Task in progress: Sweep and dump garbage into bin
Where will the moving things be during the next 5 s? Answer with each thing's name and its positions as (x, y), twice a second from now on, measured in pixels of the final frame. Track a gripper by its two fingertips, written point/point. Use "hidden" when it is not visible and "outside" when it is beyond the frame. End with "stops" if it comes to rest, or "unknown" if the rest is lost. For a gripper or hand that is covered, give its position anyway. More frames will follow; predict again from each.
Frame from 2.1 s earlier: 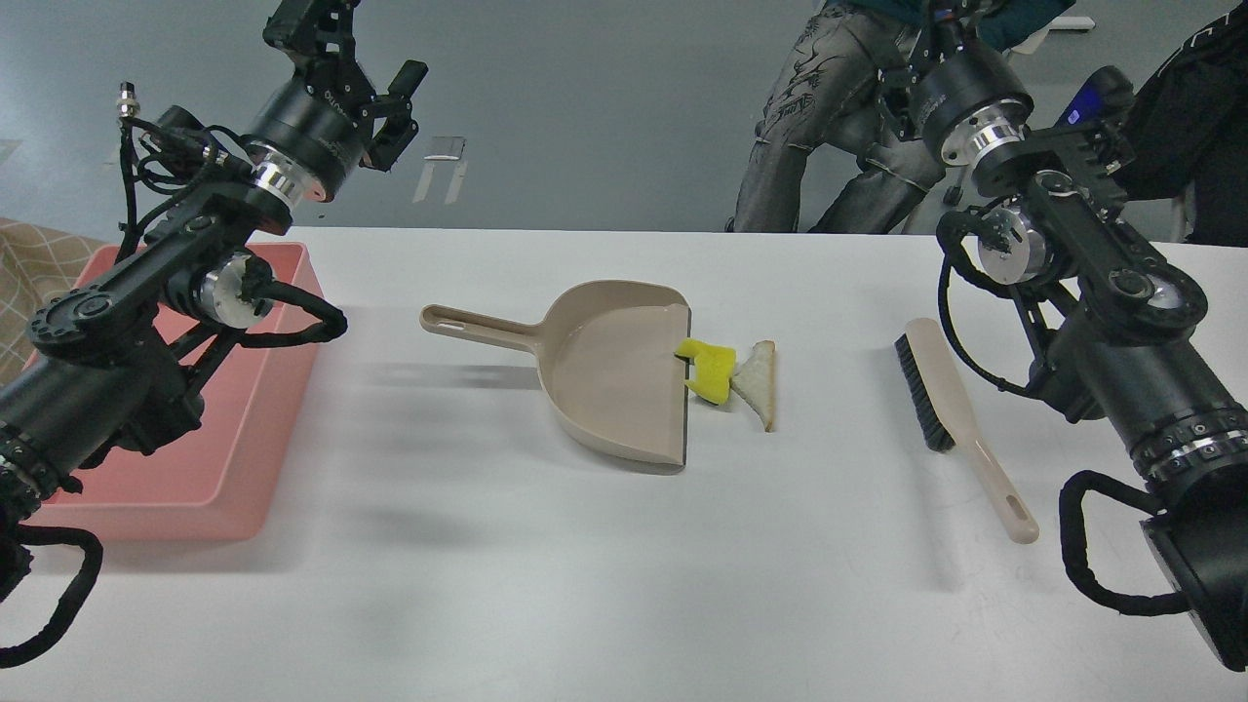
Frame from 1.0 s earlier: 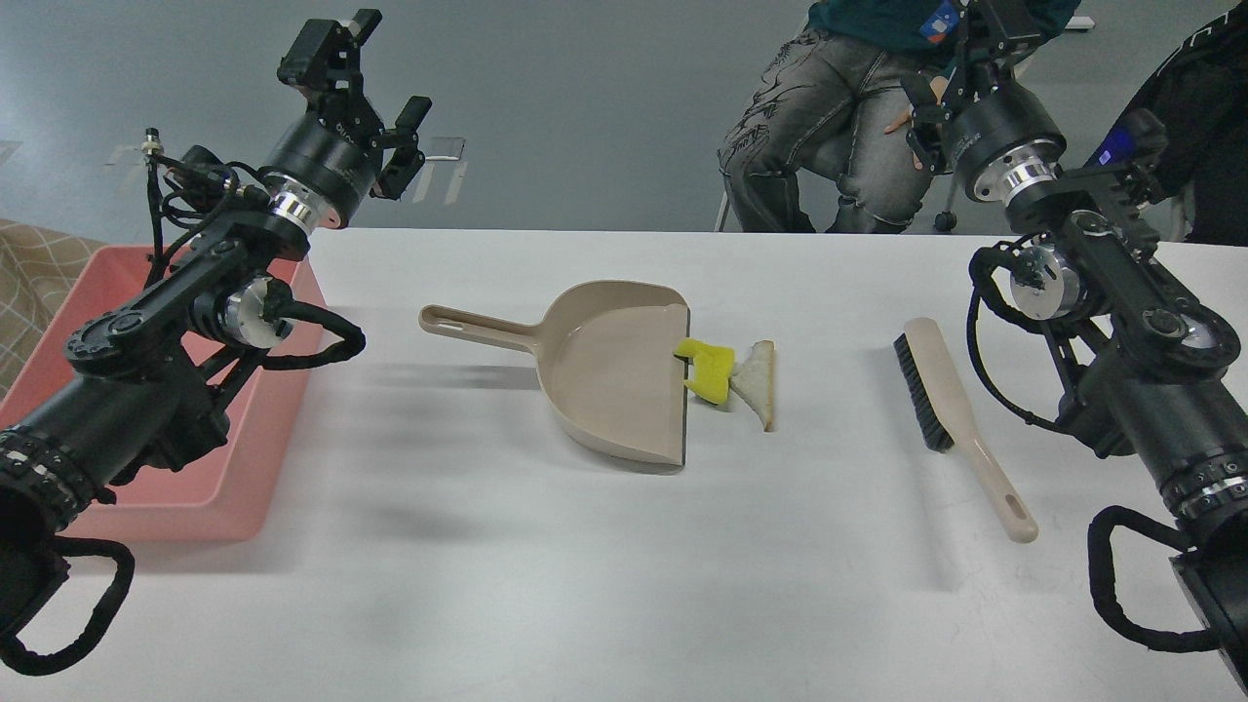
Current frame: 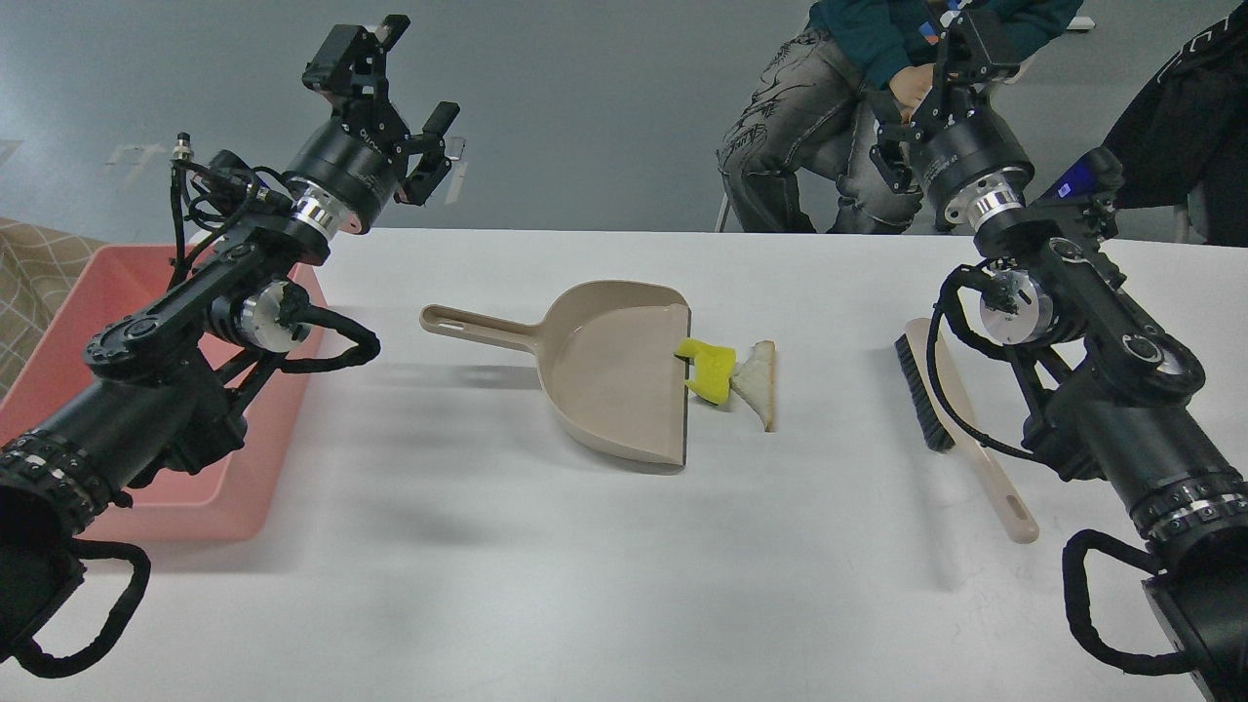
robot's left gripper: (390, 20)/(438, 99) (390, 7)/(438, 89) (368, 32)/(404, 115) (419, 214)/(426, 278) (490, 288)/(482, 341) (478, 308)/(462, 356) (482, 299)/(463, 345) (496, 300)/(477, 347) (494, 287)/(473, 334) (510, 283)/(488, 328) (524, 293)/(501, 330)

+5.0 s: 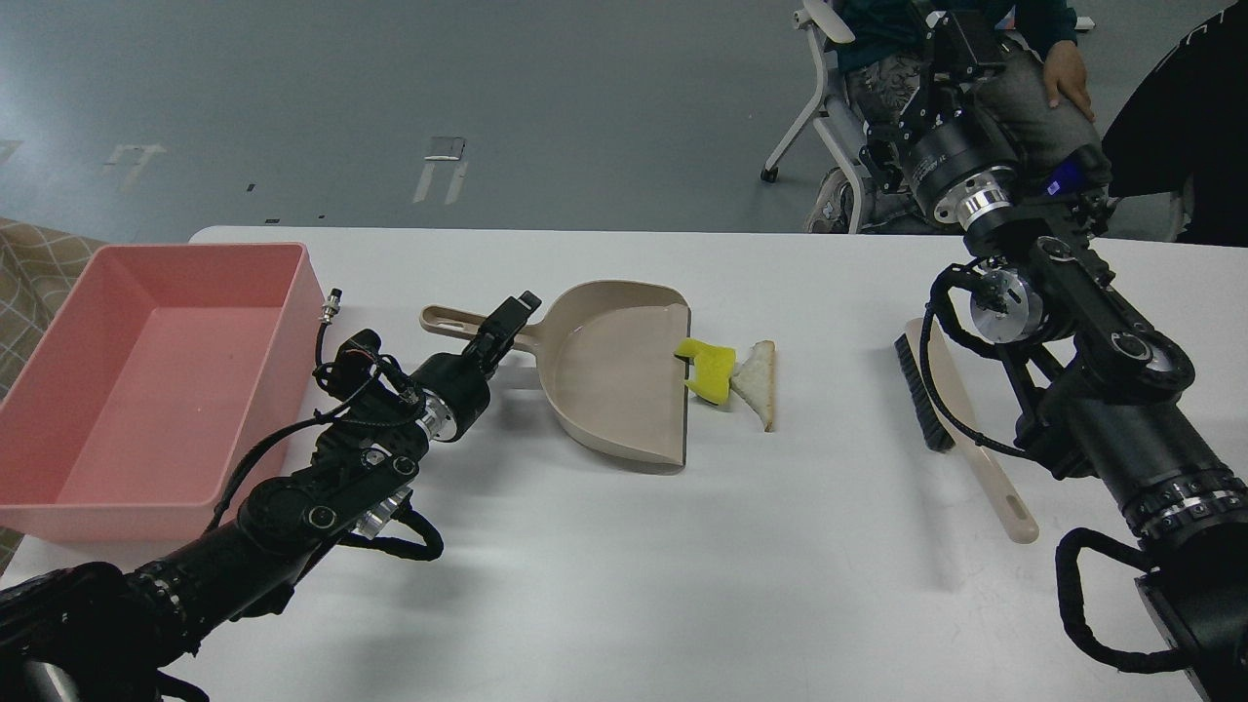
robot's left gripper: (524, 293)/(501, 330) (520, 285)/(499, 317) (517, 288)/(503, 311) (512, 301)/(512, 301) (513, 293)/(513, 293) stops
robot's right gripper: (917, 8)/(867, 90) (918, 6)/(867, 89) (919, 2)/(869, 85) (920, 1)/(870, 84) outside/(870, 81) (907, 49)/(914, 123) (969, 200)/(1023, 235) (1053, 362)/(1128, 375) (1006, 420)/(1076, 431) (959, 449)/(1017, 454) (961, 458)/(1006, 460)

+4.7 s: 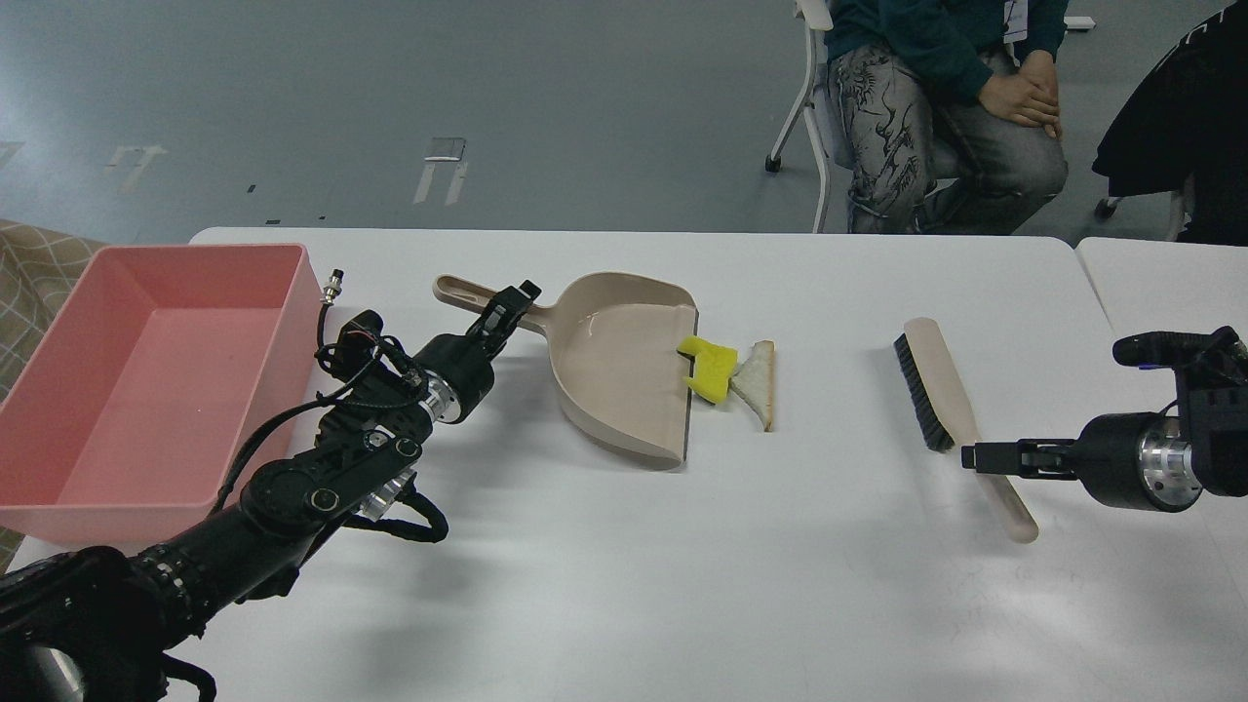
beige dustpan: (603, 359) (603, 359) (603, 359) (603, 359) (603, 359) (603, 359) (603, 359) (605, 359) (606, 357) (575, 306) (521, 231)
beige hand brush: (955, 415) (955, 415) (955, 415) (955, 415) (924, 397) (864, 388) (773, 380) (706, 357) (698, 310) (797, 272) (866, 266)
yellow sponge piece: (710, 369) (710, 369) (710, 369) (710, 369) (710, 369) (709, 369) (686, 379) (633, 380) (593, 362) (562, 314) (508, 245)
triangular bread piece: (757, 382) (757, 382) (757, 382) (757, 382) (757, 382) (755, 383) (728, 382) (673, 376) (639, 372) (612, 321) (562, 248)
robot's left gripper: (520, 289)/(520, 289) (520, 289)/(520, 289) (519, 289)/(519, 289) (519, 289)/(519, 289) (521, 286)/(521, 286) (521, 292)/(521, 292) (520, 291)/(520, 291) (524, 289)/(524, 289) (525, 287)/(525, 287) (493, 279)/(493, 279) (426, 163)/(426, 163)
robot's right gripper: (963, 457)/(1012, 459) (952, 462)/(996, 463) (959, 469)/(981, 470) (972, 468)/(972, 468) (968, 437)/(968, 437) (881, 437)/(881, 437) (793, 444)/(793, 444) (717, 409)/(717, 409) (712, 367)/(712, 367) (808, 312)/(808, 312) (884, 330)/(884, 330)

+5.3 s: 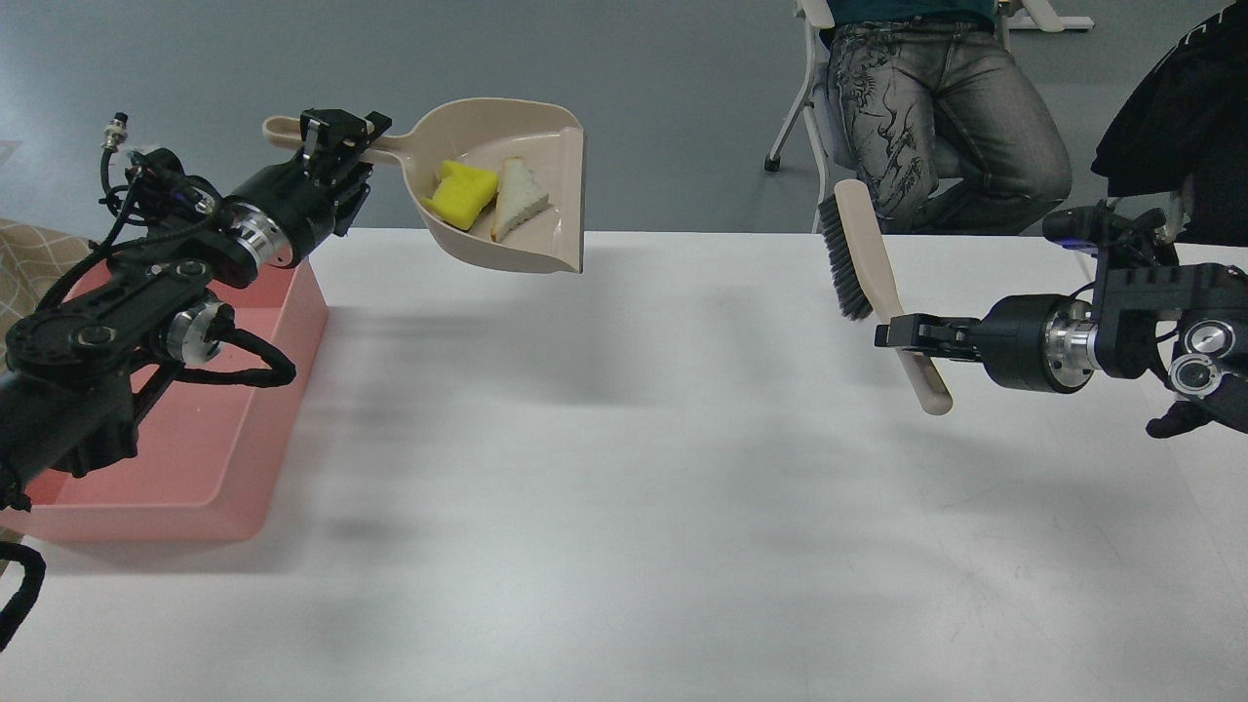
beige dustpan: (476, 179) (334, 136) (185, 162) (80, 234) (9, 315) (0, 306) (26, 218) (171, 121) (413, 203) (526, 287) (555, 321)
beige hand brush: (874, 283) (859, 297) (839, 306) (835, 306) (835, 306) (835, 306) (836, 305) (843, 300) (854, 296) stops
yellow sponge piece: (462, 195) (325, 154) (171, 181) (73, 252) (34, 338) (116, 339) (209, 324) (183, 324) stops
triangular bread piece: (519, 197) (385, 154) (241, 183) (145, 252) (96, 336) (151, 385) (154, 388) (154, 388) (154, 388) hidden (154, 388)
robot's left gripper: (367, 120)/(367, 120) (204, 63)/(204, 63) (17, 97)/(17, 97) outside outside outside outside (52, 21)/(52, 21) (328, 139)/(328, 139) (443, 214)/(443, 214) (476, 250)/(476, 250)
robot's right gripper: (884, 337)/(884, 337) (869, 357)/(869, 357) (853, 362)/(853, 362) (846, 362)/(846, 362) (846, 361)/(846, 361) (847, 360)/(847, 360) (847, 363)/(847, 363) (860, 353)/(860, 353) stops

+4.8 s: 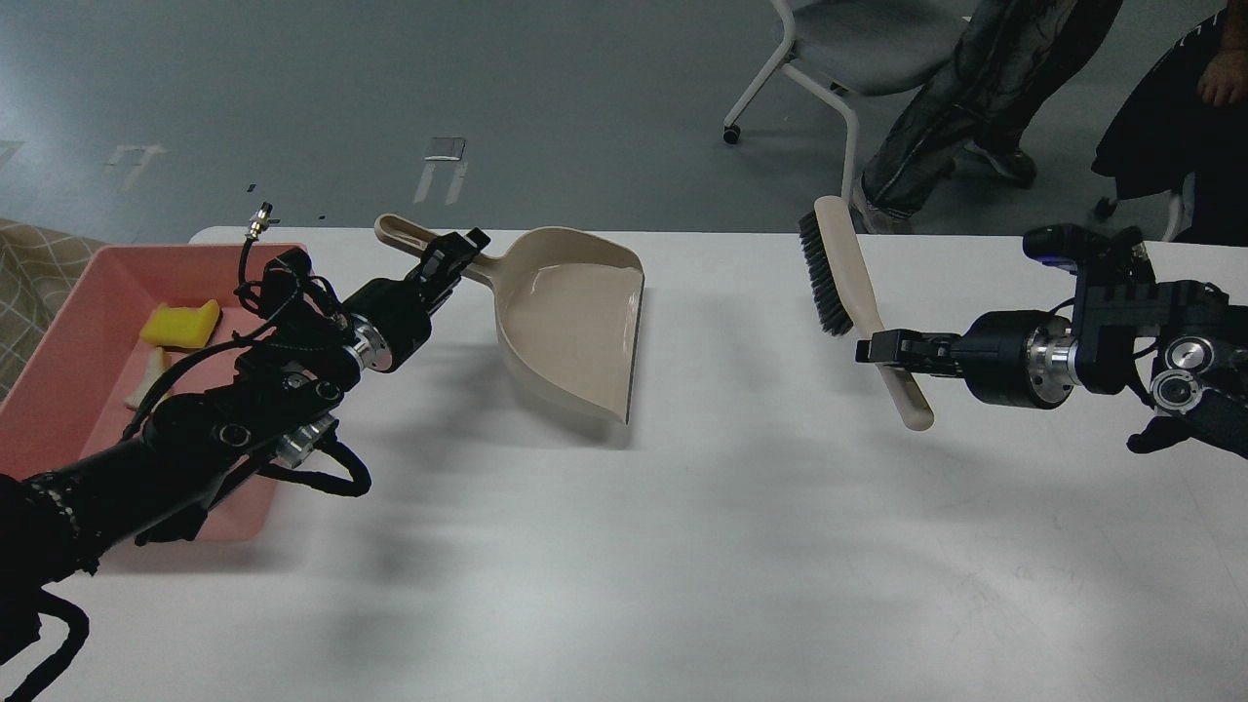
beige dustpan: (552, 314) (562, 338) (567, 343) (564, 347) stops
beige hand brush: (854, 296) (858, 298) (858, 298) (858, 298) (858, 302) (858, 306) (859, 313) (862, 318) (862, 318) (874, 320) (919, 350)
robot's left gripper: (468, 234)/(468, 234) (483, 265)/(483, 265) (486, 272)/(486, 272) (486, 270)/(476, 287) (478, 264)/(454, 306) (488, 273)/(464, 317) (454, 291)/(429, 336) (427, 297)/(403, 342) (401, 285)/(379, 331) (290, 95)/(282, 156) (345, 17)/(337, 83)
robot's right gripper: (865, 352)/(865, 352) (868, 353)/(868, 353) (868, 353)/(868, 353) (868, 353)/(868, 353) (869, 358)/(869, 358) (869, 360)/(869, 360) (870, 371)/(870, 371) (874, 373)/(874, 373) (874, 373)/(874, 373) (880, 372)/(880, 372) (931, 402)/(931, 402)

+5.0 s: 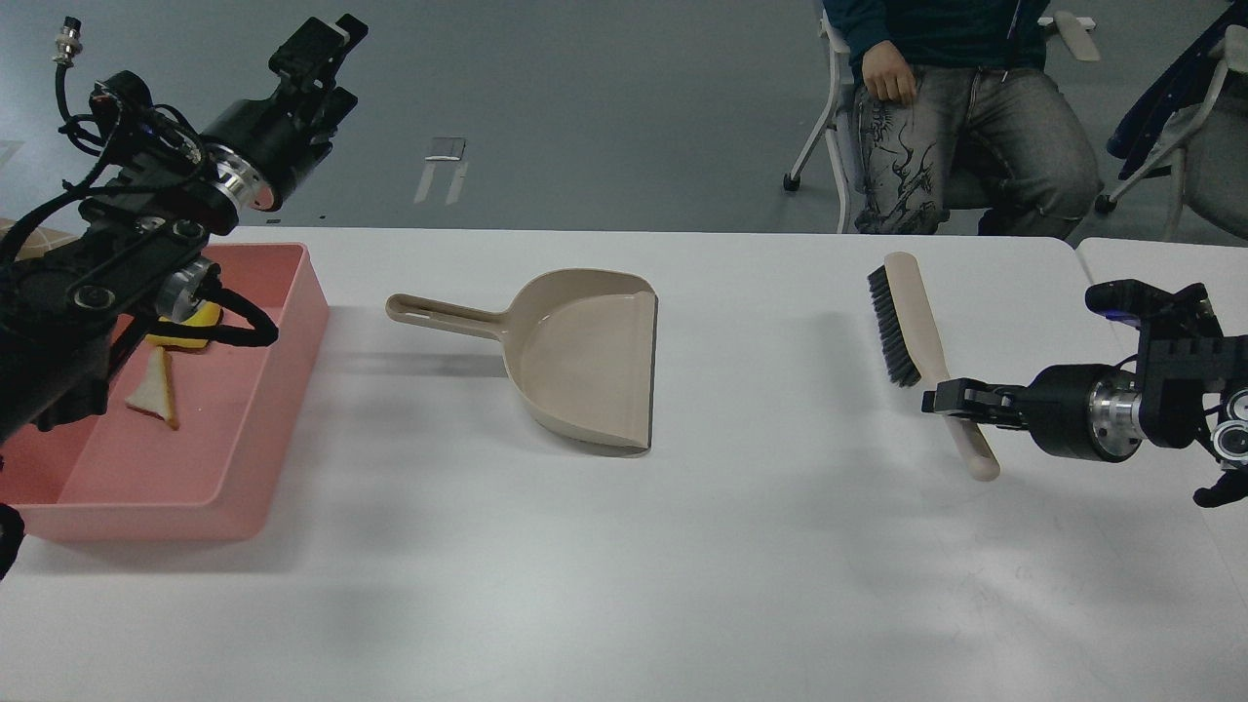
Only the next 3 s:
beige hand brush: (920, 351) (926, 374) (930, 390) (931, 398) stops
robot's left gripper: (348, 18)/(340, 84) (380, 33)/(371, 98) (390, 44)/(381, 107) (391, 41)/(381, 104) (390, 36)/(381, 101) (393, 21)/(386, 87) (414, 34)/(418, 103)
robot's right gripper: (932, 404)/(932, 404) (936, 427)/(936, 427) (930, 439)/(948, 444) (925, 435)/(969, 448) (989, 380)/(1059, 401) (1062, 67)/(1080, 141) outside/(944, 58)

